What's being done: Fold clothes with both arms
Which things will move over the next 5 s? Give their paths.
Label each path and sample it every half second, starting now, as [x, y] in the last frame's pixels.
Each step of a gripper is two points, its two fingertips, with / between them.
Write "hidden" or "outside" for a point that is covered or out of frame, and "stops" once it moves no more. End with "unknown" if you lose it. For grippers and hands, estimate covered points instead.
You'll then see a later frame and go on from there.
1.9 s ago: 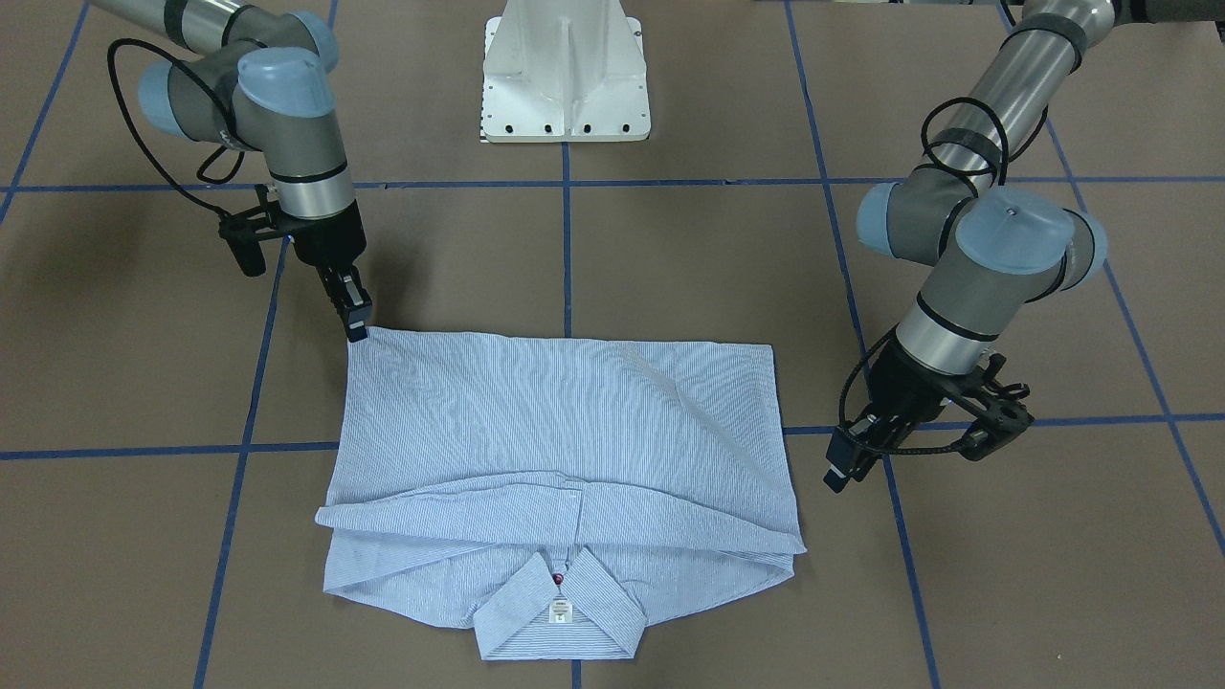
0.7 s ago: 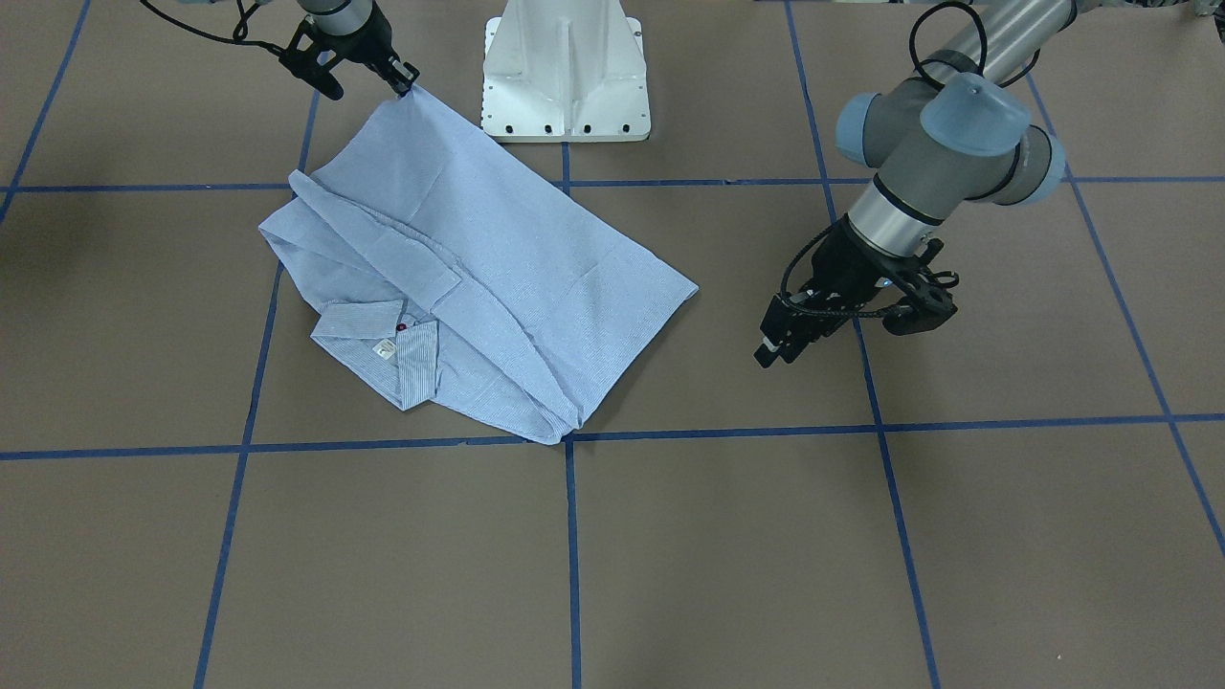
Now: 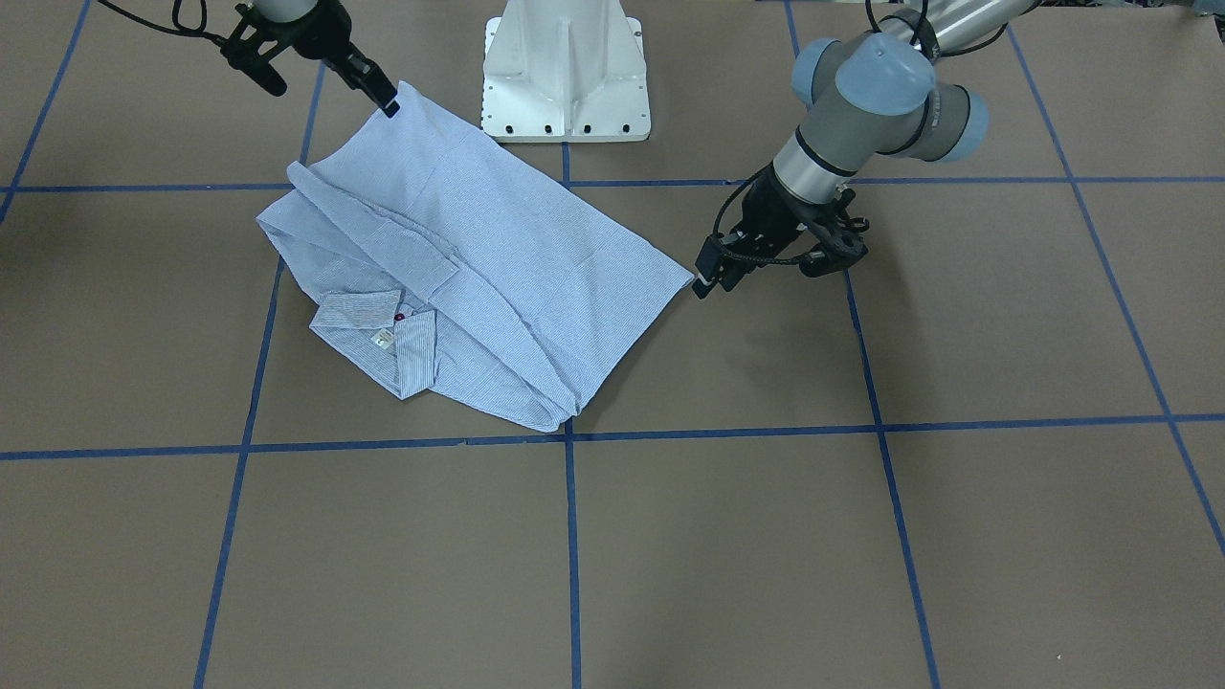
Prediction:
light blue striped shirt: [467, 266] [467, 266] [467, 266] [467, 266] [473, 272] [516, 315] [559, 358] [586, 385] stops
robot's left gripper: [721, 288]/[697, 295] [690, 260]/[667, 269] [680, 258]/[657, 267] [679, 266]/[659, 274] [675, 278]/[673, 279] [701, 320]/[700, 320] [744, 460]/[744, 461] [756, 538]/[745, 541] [820, 448]/[777, 452] [867, 355]/[828, 351] [896, 332]/[855, 325]
robot's right gripper: [392, 117]/[361, 93] [378, 212]/[344, 181] [371, 241]/[337, 207] [366, 248]/[333, 214] [362, 249]/[329, 214] [362, 248]/[330, 213] [366, 247]/[333, 213] [401, 249]/[366, 217] [476, 239]/[433, 215] [528, 201]/[468, 190] [564, 204]/[502, 202]

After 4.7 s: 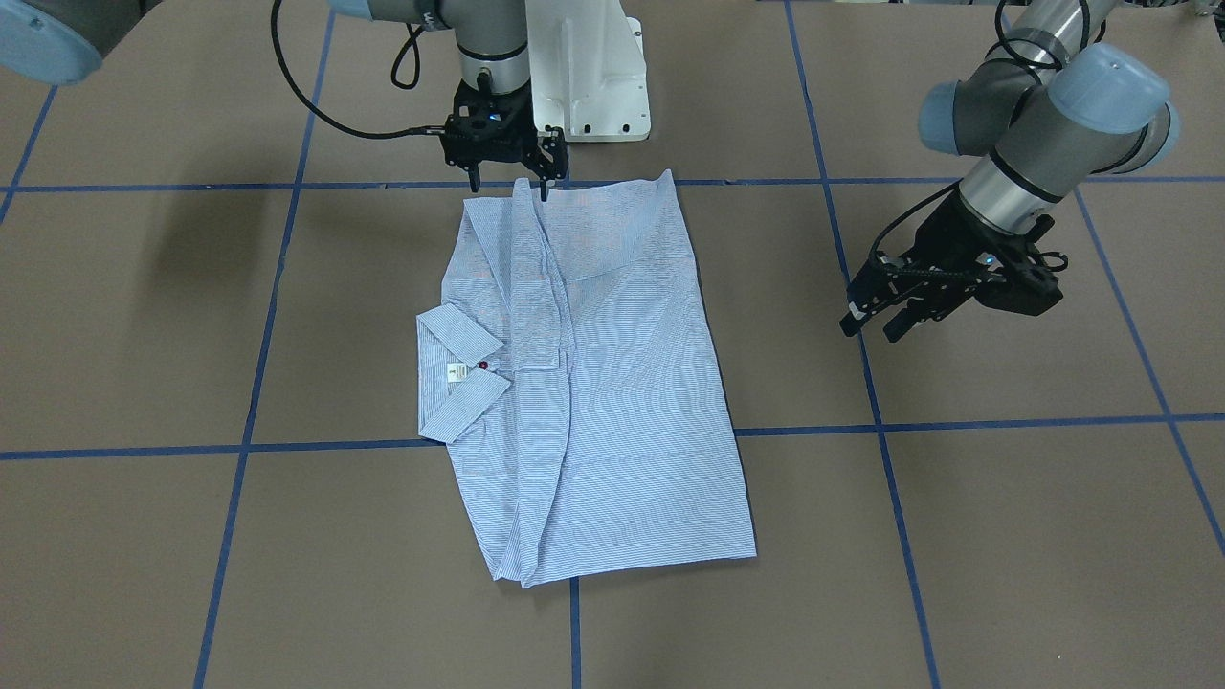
robot's left gripper: [885, 340]/[844, 334] [897, 332]/[856, 324] [897, 330]/[856, 322] [899, 326]/[858, 318] [898, 323]/[857, 315] [897, 322]/[856, 314] [894, 318]/[853, 308] stops
robot's right gripper: [542, 198]/[480, 191] [565, 211]/[503, 211] [547, 221]/[488, 222] [521, 224]/[463, 223] [454, 205]/[393, 205] [451, 200]/[388, 201] [495, 209]/[431, 194] [494, 228]/[456, 197] [482, 233]/[459, 197] stops

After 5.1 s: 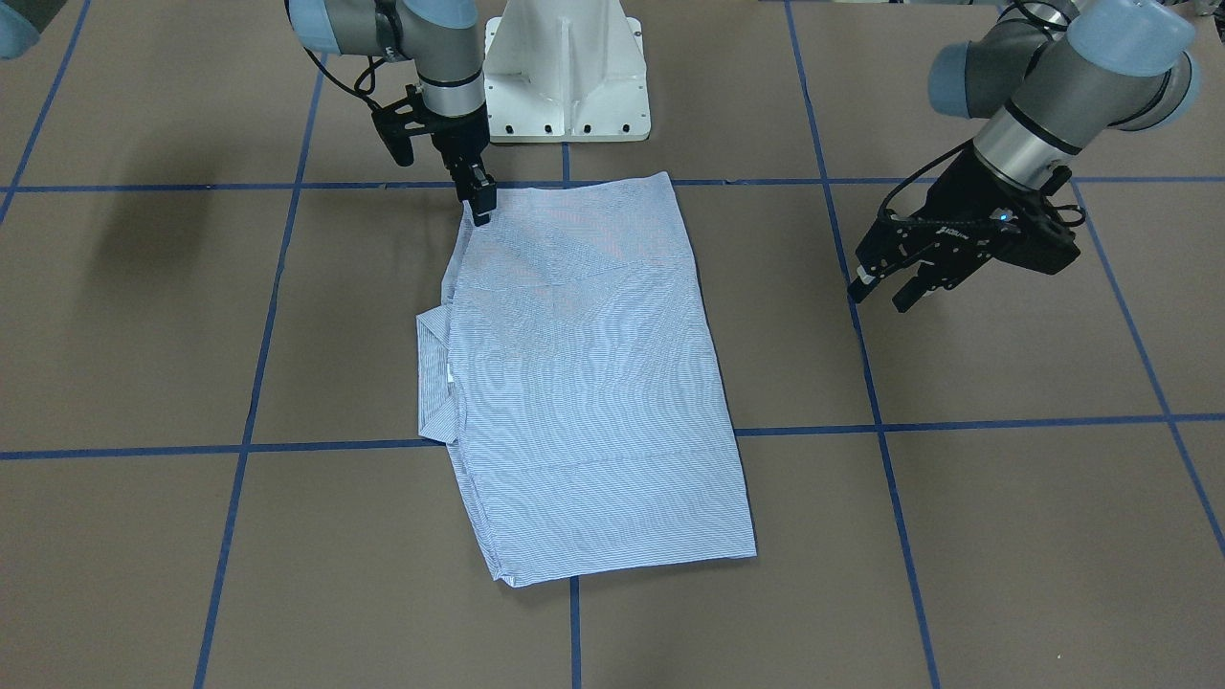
robot's left gripper: [895, 309]/[853, 300] [892, 309]/[851, 300] [840, 278]/[804, 277] [727, 214]/[699, 221] [690, 182]/[669, 195] [679, 172]/[661, 187] [672, 173]/[656, 187] [663, 180]/[653, 188] [652, 171]/[652, 171] [650, 141]/[650, 141] [674, 204]/[674, 204]
robot's right gripper: [482, 225]/[465, 199] [476, 215]/[475, 213] [478, 206]/[478, 205] [476, 206]/[475, 204] [475, 206]/[475, 205] [476, 206]/[475, 205] [476, 206]/[475, 205] [475, 206]/[474, 205] [474, 203]/[473, 203] [472, 196]/[472, 195] [452, 258]/[452, 257]

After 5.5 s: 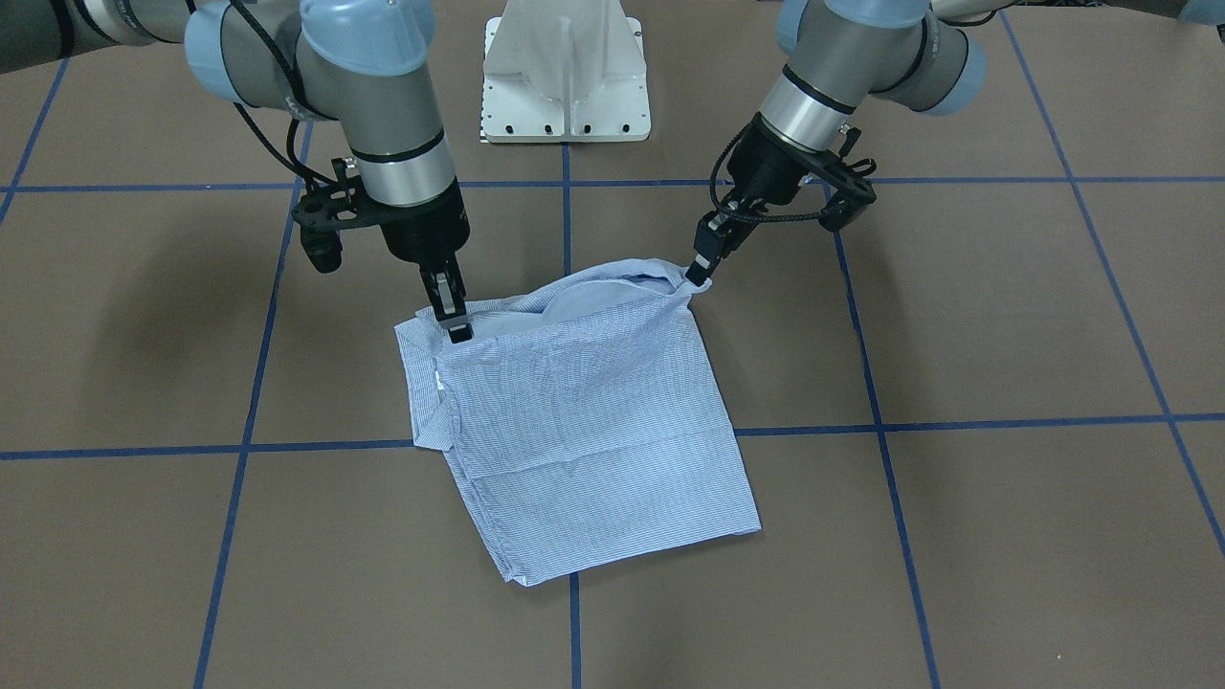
light blue striped shirt: [582, 423] [590, 438] [596, 450] [598, 456] stops
robot's left gripper: [694, 285]/[694, 285] [718, 367]/[718, 367] [724, 433]/[724, 433] [734, 476]/[734, 476] [778, 504]/[757, 521] [794, 498]/[765, 518] [889, 433]/[851, 432] [1087, 384]/[1038, 369] outside/[1186, 329] outside/[1183, 277] outside/[1198, 267]
robot's right gripper: [463, 341]/[462, 339] [486, 420]/[486, 418] [504, 487]/[503, 485] [504, 515]/[503, 514] [509, 554]/[499, 528] [494, 578]/[458, 511] [352, 524]/[296, 475] [115, 424]/[35, 409] outside outside outside

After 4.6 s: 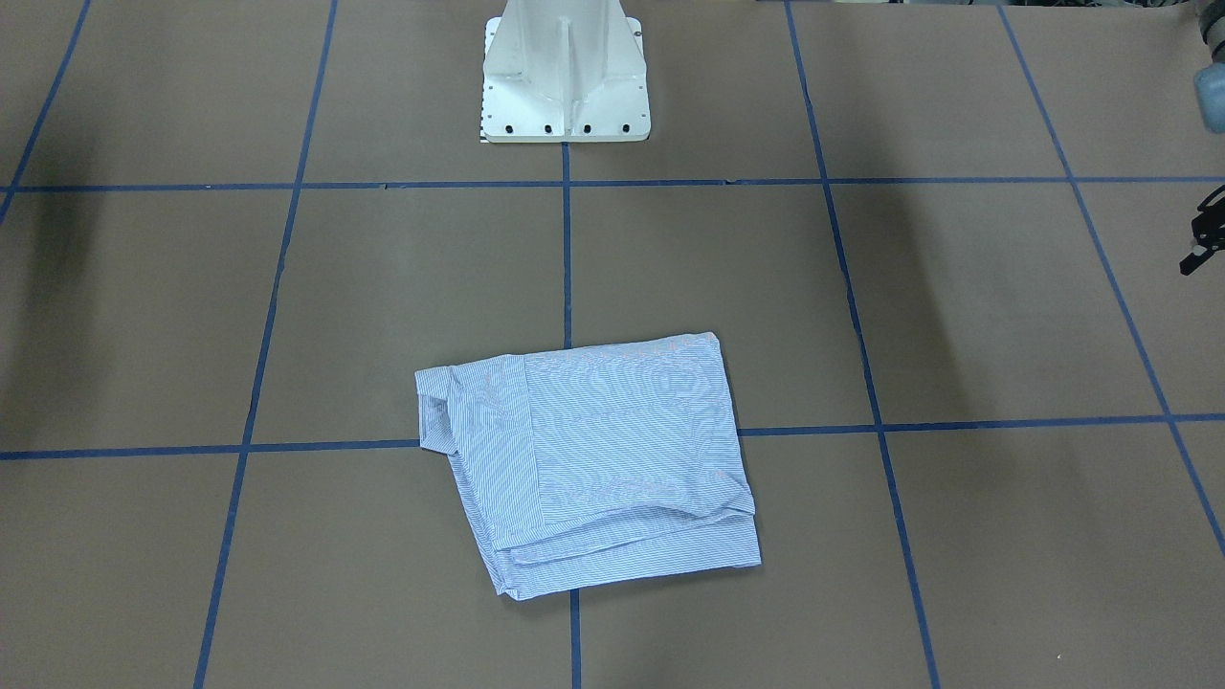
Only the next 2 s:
robot's left gripper: outside/[1184, 274] outside/[1200, 268] outside/[1219, 274] stops

